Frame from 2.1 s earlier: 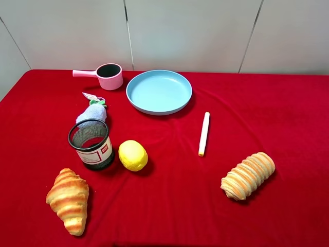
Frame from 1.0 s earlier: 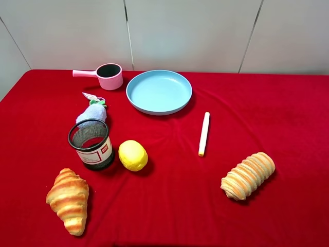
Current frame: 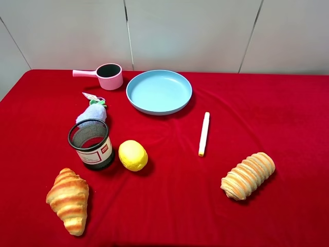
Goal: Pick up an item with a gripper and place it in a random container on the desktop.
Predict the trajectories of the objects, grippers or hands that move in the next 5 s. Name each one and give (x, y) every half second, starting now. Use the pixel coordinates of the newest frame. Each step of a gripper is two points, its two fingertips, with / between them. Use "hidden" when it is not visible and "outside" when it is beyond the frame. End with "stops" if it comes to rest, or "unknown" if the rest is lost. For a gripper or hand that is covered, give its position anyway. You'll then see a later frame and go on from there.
black robot gripper: outside outside (2, 82)/(20, 82) (17, 84)/(62, 89) (54, 97)/(93, 103) (66, 110)/(102, 114) (75, 116)/(110, 119) (82, 119)/(109, 122) (86, 118)/(105, 121) (87, 117)/(103, 120) (86, 113)/(103, 116)

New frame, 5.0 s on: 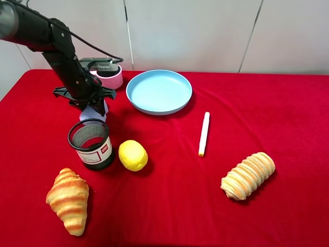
lavender plush fruit toy: (94, 111) (93, 104) (99, 82) (118, 64) (138, 66) (149, 75) (155, 84) (160, 92) (163, 89) stops
black robot gripper: (86, 113)/(103, 116) (84, 104)/(102, 107) (89, 79)/(109, 83) (107, 61)/(129, 65) (129, 64)/(149, 68) (141, 74)/(159, 77) (147, 83)/(164, 86) (153, 91)/(169, 93) (150, 89)/(176, 91) (148, 81)/(180, 83) (141, 72)/(176, 76)

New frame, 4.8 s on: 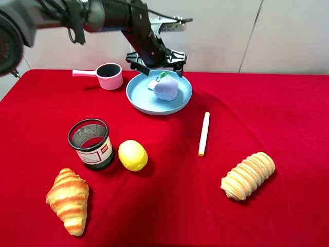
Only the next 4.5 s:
black robot gripper: (147, 75)/(180, 77) (134, 69)/(171, 74) (114, 58)/(154, 67) (87, 52)/(131, 64) (57, 56)/(105, 70) outside outside outside outside outside

